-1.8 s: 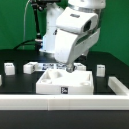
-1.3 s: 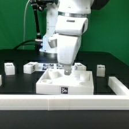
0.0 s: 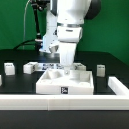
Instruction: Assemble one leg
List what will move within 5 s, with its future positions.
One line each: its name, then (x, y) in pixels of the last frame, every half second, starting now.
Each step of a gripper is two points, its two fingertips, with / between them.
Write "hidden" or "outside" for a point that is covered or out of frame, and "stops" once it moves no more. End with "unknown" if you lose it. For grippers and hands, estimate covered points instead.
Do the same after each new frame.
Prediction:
white square tabletop: (66, 81) (66, 81) (66, 81) (67, 81) (69, 81) (76, 84) (82, 86) (88, 88) (91, 89) stops
gripper: (67, 74)/(68, 68) (65, 78)/(66, 71) (65, 76)/(66, 73) (65, 75)/(65, 74) (64, 75)/(64, 74) (66, 76)/(66, 76) (71, 79)/(70, 78) (80, 81)/(80, 81) (80, 82)/(80, 81) (81, 85)/(79, 78) (82, 85)/(78, 77)

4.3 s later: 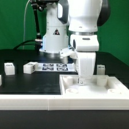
gripper: (81, 84)/(79, 79) (81, 85)/(78, 78) (85, 76)/(83, 70) (84, 72)/(85, 67) (84, 70)/(96, 67) (87, 70)/(103, 68) (92, 68)/(111, 68) (93, 68)/(111, 68) (93, 66)/(111, 67) (90, 66)/(108, 67) (91, 67)/(108, 67)

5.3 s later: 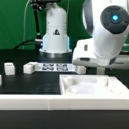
white table leg with tags: (101, 70) (101, 70) (99, 70) (98, 63) (99, 56) (96, 54) (90, 56) (90, 52) (89, 52) (95, 58) (106, 63)
gripper: (90, 69)/(108, 70) (90, 70)/(107, 72) (95, 71)/(103, 72) (95, 70)/(102, 70) (94, 48)/(102, 49) (92, 58)/(100, 58) (86, 54)/(95, 53) (86, 55)/(94, 54) (84, 47)/(94, 46) (93, 54)/(103, 54) (99, 57)/(110, 57)

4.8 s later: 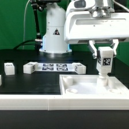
white table leg with tags: (105, 62) (108, 65) (112, 69) (115, 73) (114, 77) (113, 78) (112, 78) (112, 78) (112, 78) (113, 78) (114, 78)
gripper: (100, 57)/(110, 57) (100, 58)/(110, 57) (106, 65)/(117, 64) (110, 68)/(121, 68) (110, 74)/(121, 73) (104, 75)/(126, 74) (103, 75)/(126, 74) (104, 70)/(127, 69) (101, 75)/(124, 72) (106, 74)/(124, 71) (109, 73)/(120, 72)

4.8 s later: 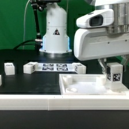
gripper: (109, 73)/(120, 72) (108, 73)/(120, 73) (108, 73)/(120, 73) (112, 73)/(121, 74) (112, 72)/(123, 75) (106, 71)/outside (105, 74)/outside (105, 75)/outside (111, 75)/(122, 74) (110, 75)/(122, 75) (112, 74)/(122, 75)

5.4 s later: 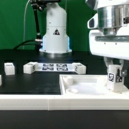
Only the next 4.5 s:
gripper: (114, 74)/(121, 76) (108, 72)/(128, 75) (105, 74)/outside (105, 73)/outside (109, 74)/(126, 74) (110, 74)/(121, 74) (113, 74)/(123, 75) (117, 74)/(124, 76) (113, 73)/(128, 77) (110, 73)/outside

